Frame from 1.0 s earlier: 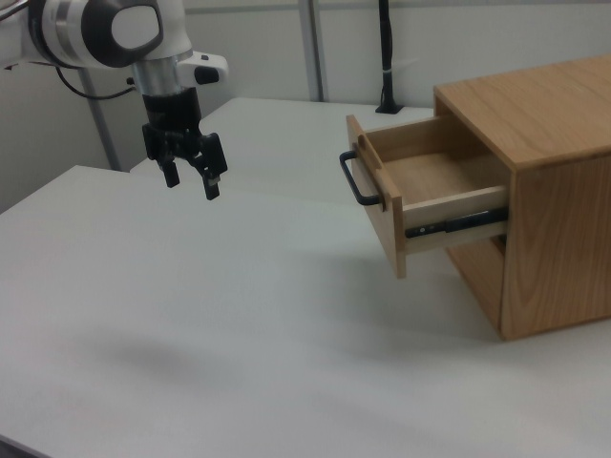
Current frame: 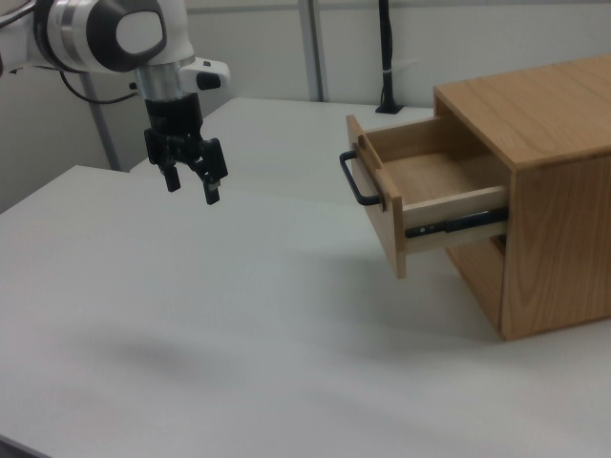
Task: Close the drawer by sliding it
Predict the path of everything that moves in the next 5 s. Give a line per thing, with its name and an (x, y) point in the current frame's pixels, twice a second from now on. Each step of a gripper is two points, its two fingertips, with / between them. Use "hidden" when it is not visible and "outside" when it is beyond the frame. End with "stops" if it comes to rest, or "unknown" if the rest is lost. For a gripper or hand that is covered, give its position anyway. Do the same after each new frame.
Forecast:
wooden drawer with black handle: (432, 187) (432, 187) (435, 186) (439, 185) (443, 184) (471, 177) (489, 172) (500, 169) (511, 166) stops
black robot gripper: (174, 190)/(213, 202) (187, 197)/(201, 205) (234, 189)/(245, 197) (288, 178)/(299, 187) (341, 167)/(353, 177) (379, 163)/(392, 173) (398, 161)/(413, 170) (407, 162)/(423, 169) (415, 162)/(432, 167) (343, 168)/(361, 181) (259, 172)/(288, 185)

